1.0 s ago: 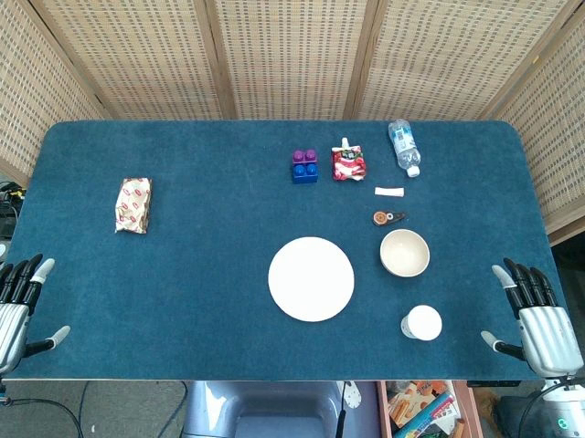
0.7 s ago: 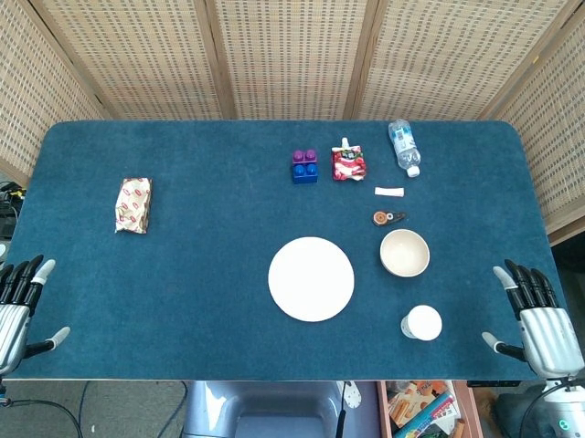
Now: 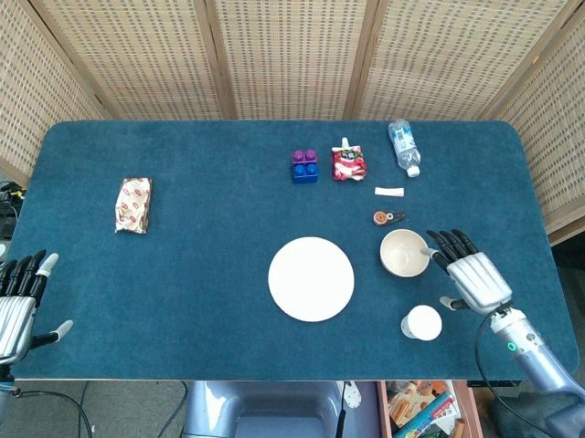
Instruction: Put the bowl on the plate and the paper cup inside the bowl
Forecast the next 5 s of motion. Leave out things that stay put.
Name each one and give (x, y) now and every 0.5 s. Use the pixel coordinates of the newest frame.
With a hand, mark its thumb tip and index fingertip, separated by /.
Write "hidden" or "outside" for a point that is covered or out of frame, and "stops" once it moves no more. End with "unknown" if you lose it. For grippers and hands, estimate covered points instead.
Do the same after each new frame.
beige bowl: (405, 253) (405, 253) (405, 253) (387, 249) (356, 251) (306, 273) (298, 277) (303, 281) stops
right robot hand: (441, 299)/(422, 251) (426, 295)/(405, 260) (415, 280)/(400, 257) (402, 272)/(391, 253) (375, 275)/(362, 256) (324, 290)/(311, 276) (315, 292)/(300, 279) (315, 292)/(299, 276) (336, 288)/(321, 270) (388, 313)/(372, 297) (426, 333)/(409, 314)

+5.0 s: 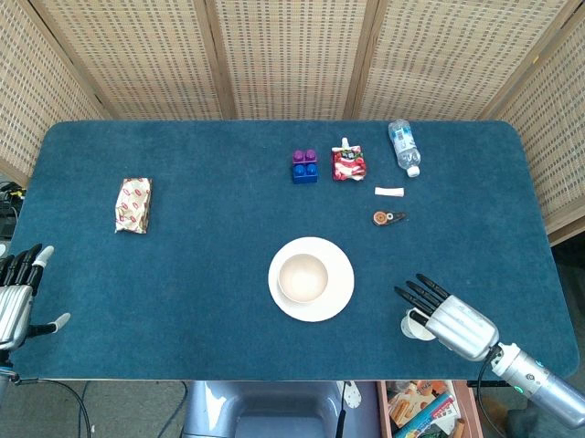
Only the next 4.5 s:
white paper cup: (421, 323) (421, 323) (412, 325) (383, 312) (334, 284) (310, 277) (300, 276) (303, 275) stops
right robot hand: (426, 333)/(409, 314) (434, 344)/(409, 321) (427, 341)/(408, 322) (402, 327)/(384, 310) (345, 298)/(329, 282) (319, 290)/(302, 275) (312, 290)/(296, 275) (315, 290)/(298, 273) (339, 286)/(322, 266) (431, 291)/(414, 235)

